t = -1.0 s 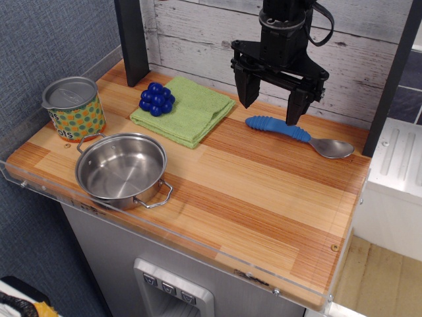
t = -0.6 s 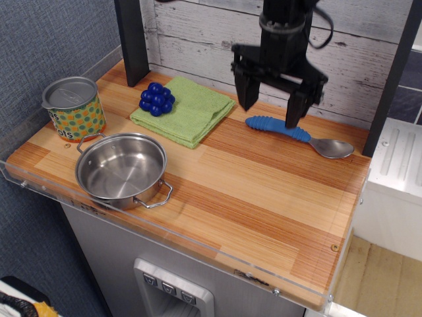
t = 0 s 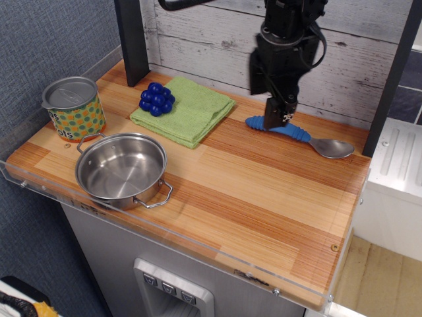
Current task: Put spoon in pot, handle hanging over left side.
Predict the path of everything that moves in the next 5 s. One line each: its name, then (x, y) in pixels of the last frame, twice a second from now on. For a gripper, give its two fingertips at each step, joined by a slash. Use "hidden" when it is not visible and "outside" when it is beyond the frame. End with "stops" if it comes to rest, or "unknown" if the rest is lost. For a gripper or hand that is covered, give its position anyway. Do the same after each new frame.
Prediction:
blue-handled spoon: (299, 136) (299, 136) (299, 136) (299, 136) (300, 134) (287, 123) (252, 111) (195, 110) (129, 124) (98, 141) (91, 156)
black robot gripper: (256, 94)/(271, 129) (276, 96)/(263, 128) (291, 106)/(275, 138) (295, 114)/(278, 142) (289, 123)/(279, 140) (273, 117)/(268, 128) (240, 106)/(234, 117) (184, 105)/(177, 117) (117, 120)/(109, 133) (85, 137)/(77, 149) (78, 151)/(70, 164)

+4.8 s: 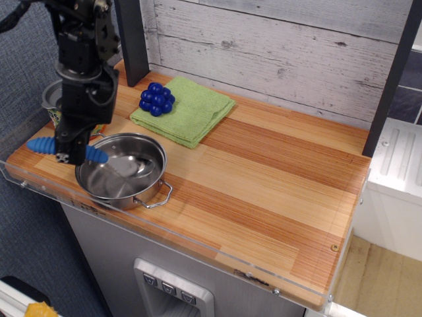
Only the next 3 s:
blue-handled spoon: (91, 156) (90, 156) (89, 159) (92, 164) stops
black robot gripper: (78, 151)/(70, 164) (78, 152)/(69, 164) (77, 155)/(69, 168) (82, 157)/(73, 171) (105, 135)/(88, 172) (122, 111)/(143, 141) (154, 89)/(188, 110)

